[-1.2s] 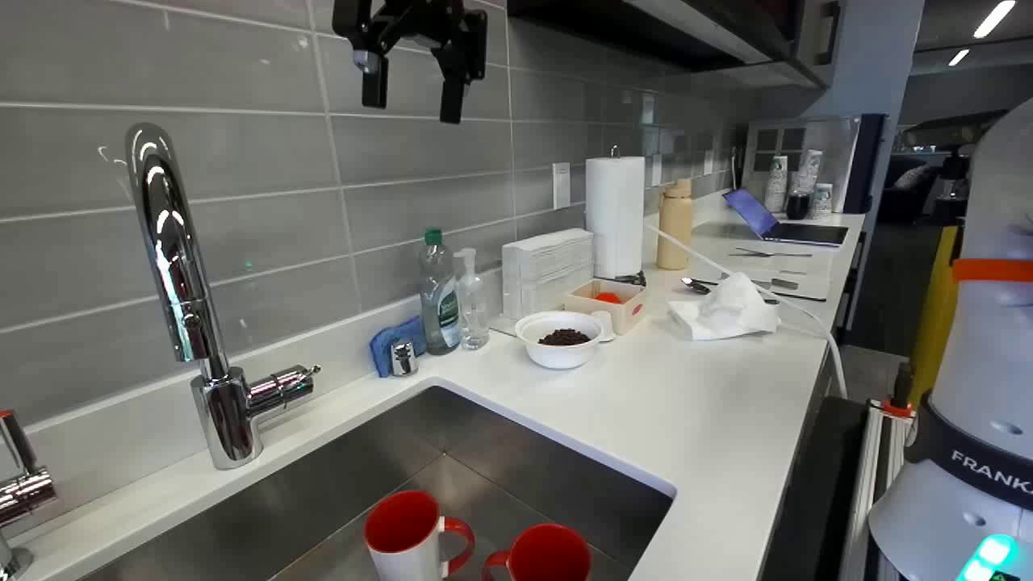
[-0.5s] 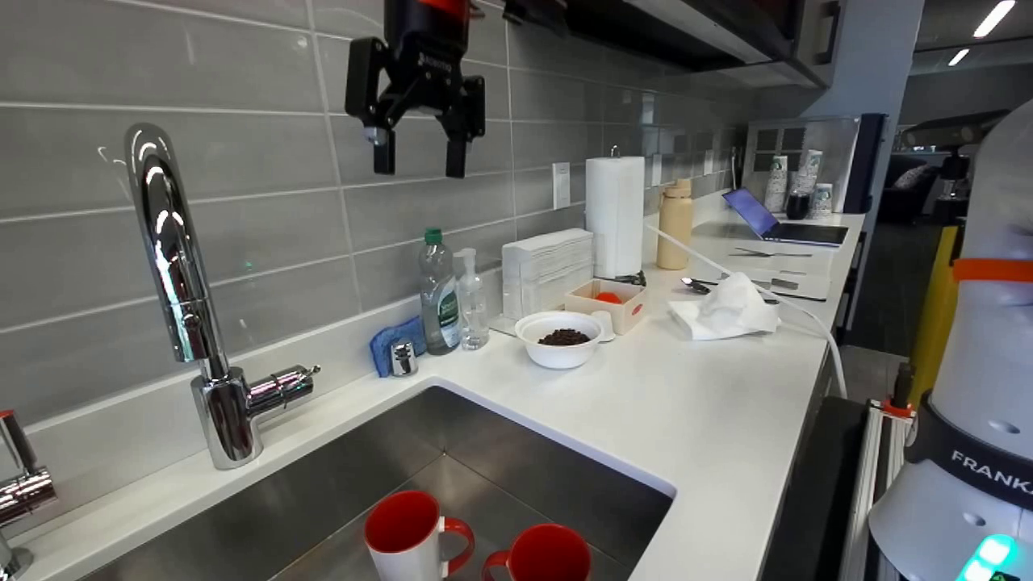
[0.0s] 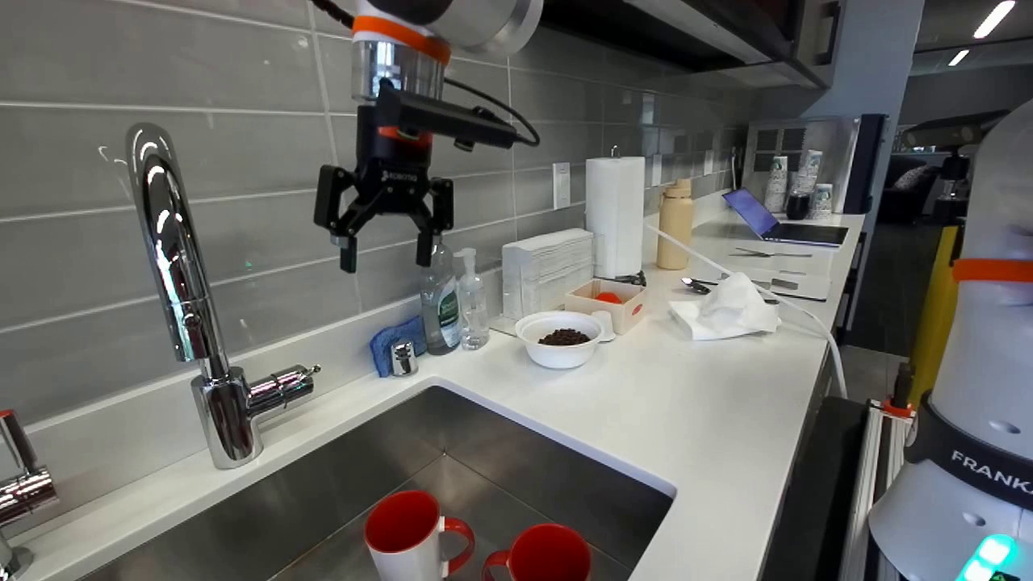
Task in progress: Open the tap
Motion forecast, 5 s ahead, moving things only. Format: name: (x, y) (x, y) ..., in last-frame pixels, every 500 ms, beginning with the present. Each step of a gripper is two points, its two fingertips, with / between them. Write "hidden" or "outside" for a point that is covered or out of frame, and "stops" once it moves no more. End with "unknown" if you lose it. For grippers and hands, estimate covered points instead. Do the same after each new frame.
gripper: (422, 264)/(354, 271) (391, 311)/(321, 320) (382, 339)/(313, 352) (378, 353)/(311, 367) (374, 361)/(308, 376) (378, 360)/(313, 375) (390, 353)/(328, 367) (391, 346)/(329, 358) (395, 342)/(334, 353) (401, 341)/(341, 352) (408, 345)/(349, 356)

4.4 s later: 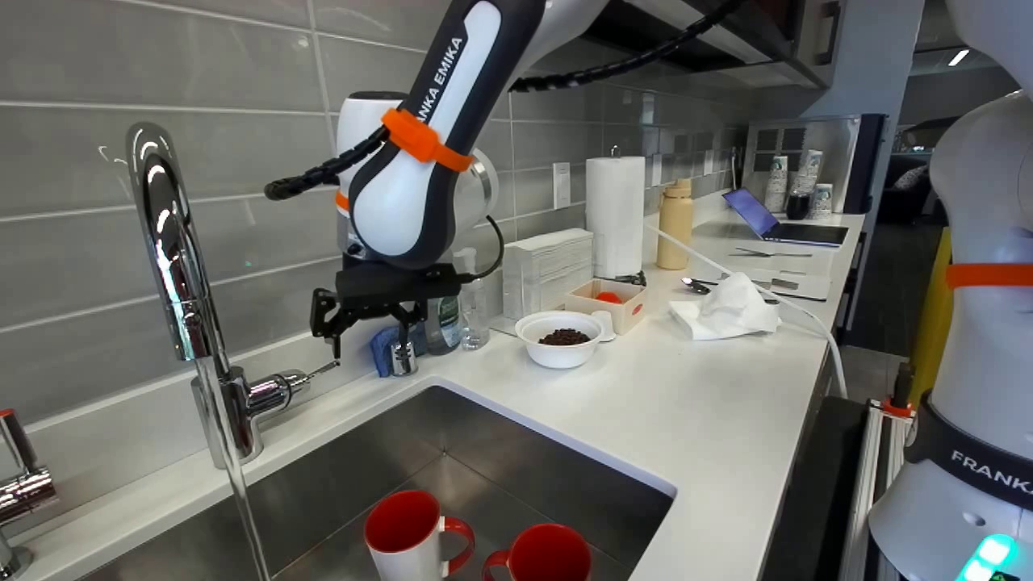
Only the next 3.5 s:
gripper: (400, 342)/(340, 353) (407, 344)/(348, 355) (410, 348)/(351, 359) (407, 354)/(347, 364) (403, 361)/(342, 368) (390, 368)/(325, 376) (390, 371)/(325, 379) (396, 364)/(329, 374)

